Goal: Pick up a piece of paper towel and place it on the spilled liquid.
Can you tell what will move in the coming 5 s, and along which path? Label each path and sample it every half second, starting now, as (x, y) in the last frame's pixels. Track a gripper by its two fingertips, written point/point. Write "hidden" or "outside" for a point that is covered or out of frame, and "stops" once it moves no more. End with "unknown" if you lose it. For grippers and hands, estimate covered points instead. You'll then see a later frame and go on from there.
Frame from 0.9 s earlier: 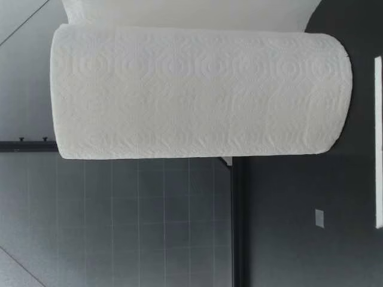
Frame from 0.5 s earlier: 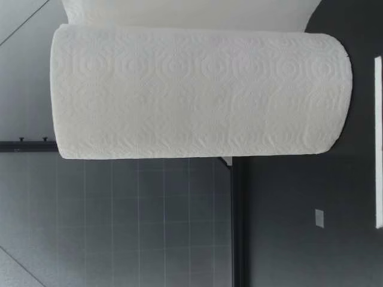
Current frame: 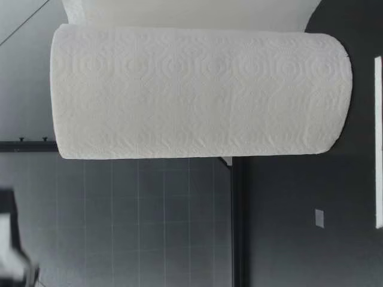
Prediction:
white paper towel sheet: (189, 13) (189, 13) (189, 13) (189, 13) (189, 13) (190, 13) (209, 14) (223, 12) (228, 13) (233, 14) (238, 16)
left gripper: (5, 188)/(11, 190) (35, 133)/(43, 136) (49, 126)/(55, 129) (57, 122)/(63, 125) (58, 122)/(63, 126) (58, 121)/(63, 124) (59, 120)/(64, 124) (62, 125)/(68, 129) stops
right gripper: outside outside outside outside (124, 15)/(129, 11) (119, 16)/(124, 13) (130, 5)/(136, 2) outside outside outside outside

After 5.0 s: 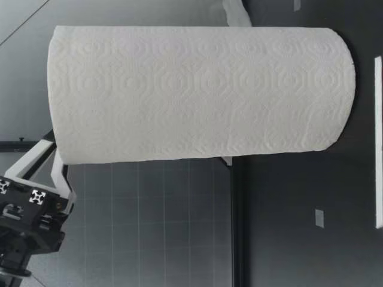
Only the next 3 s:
white paper towel sheet: (238, 16) (260, 18) (200, 14) (227, 16) (254, 18) (257, 18) (259, 17)
left gripper: (62, 124)/(68, 127) (62, 124)/(68, 127) (62, 123)/(68, 127) (50, 133)/(57, 136) (37, 142)/(46, 145) (12, 161)/(24, 168) (1, 181)/(4, 189)
right gripper: outside outside outside outside (250, 55)/(254, 51) (234, 59)/(250, 45) (177, 35)/(196, 19)

